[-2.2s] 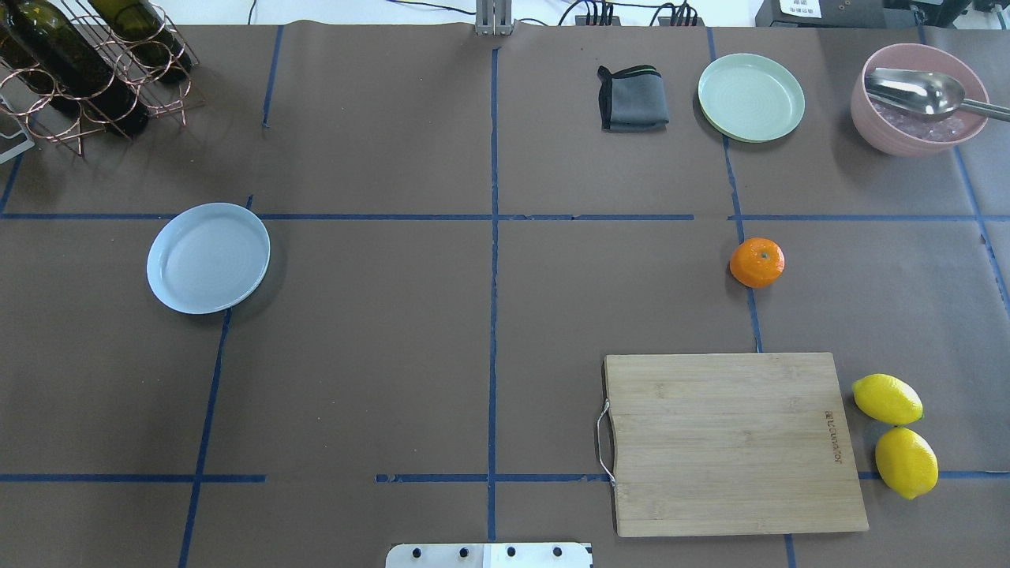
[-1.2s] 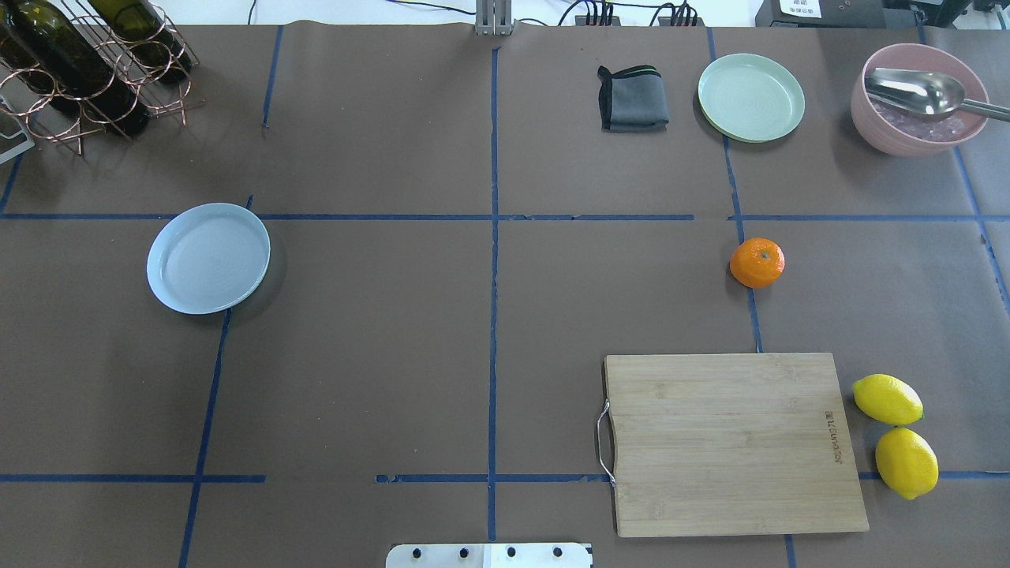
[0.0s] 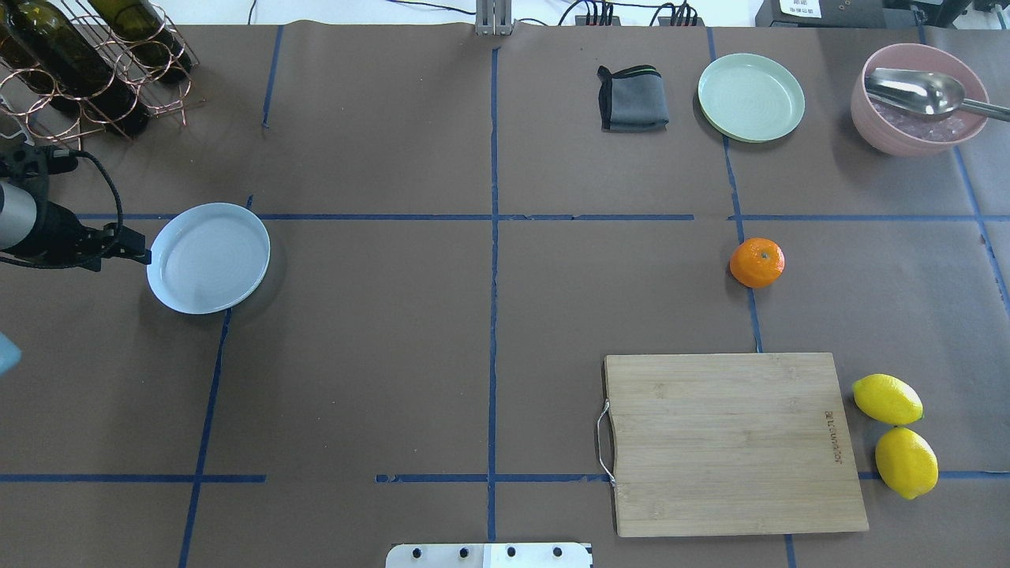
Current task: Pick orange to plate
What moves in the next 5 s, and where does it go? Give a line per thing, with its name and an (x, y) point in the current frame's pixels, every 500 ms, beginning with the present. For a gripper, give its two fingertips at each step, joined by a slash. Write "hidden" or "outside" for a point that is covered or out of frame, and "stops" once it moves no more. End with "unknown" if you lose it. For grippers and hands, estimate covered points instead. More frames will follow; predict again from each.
light blue plate: (208, 257) (208, 257) (208, 257) (208, 257) (196, 249) (173, 234) (221, 203) (360, 202) (462, 261) (479, 279) (494, 295)
robot's left gripper: (100, 264)/(148, 258) (121, 265)/(163, 260) (133, 271)/(167, 267) (139, 274)/(168, 271) (147, 276)/(161, 275) (114, 252)/(115, 252) (121, 202)/(123, 202) (309, 228)/(310, 227) (420, 300)/(422, 299) (432, 313)/(437, 310) (379, 287)/(422, 259)

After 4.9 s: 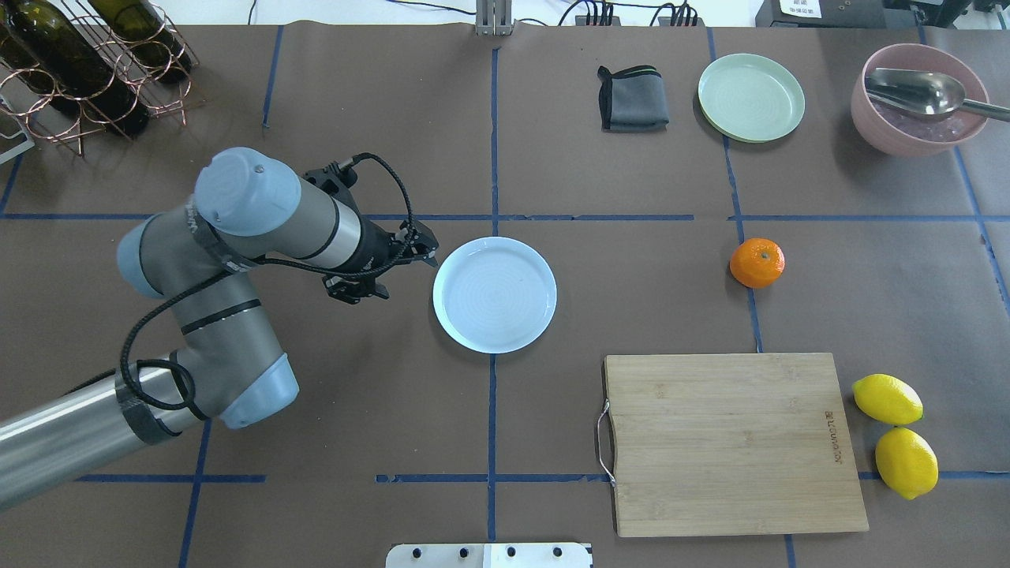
orange: (757, 262) (757, 262) (757, 262) (757, 262) (757, 262) (757, 262) (741, 259) (687, 247) (606, 250) (535, 266) (502, 277)
robot's left gripper: (388, 291)/(429, 265) (309, 260)/(368, 238) (175, 195)/(243, 183) (84, 162)/(157, 158) (69, 162)/(143, 159) (66, 165)/(139, 163) (65, 166)/(138, 164) (54, 170)/(127, 173) outside/(47, 179) outside outside
robot's right gripper: outside (875, 180)/(937, 182) (764, 229)/(822, 227) (740, 256)/(796, 250) (731, 266)/(786, 259) (723, 267)/(776, 259) (724, 260)/(766, 254) (680, 236)/(726, 230) (580, 249)/(627, 246) (501, 269)/(548, 267) (478, 277)/(523, 275)

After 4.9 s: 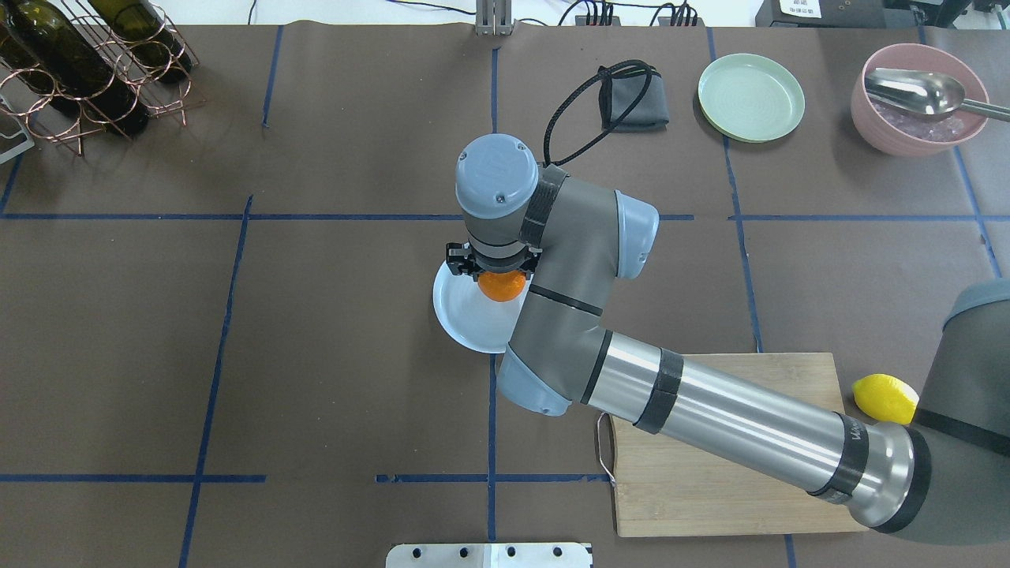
robot's right gripper: (479, 276)/(525, 274) (467, 280)/(523, 278) (467, 252)/(529, 252) (576, 196)/(641, 197) (781, 160)/(844, 149) (970, 162)/outside outside outside outside outside outside

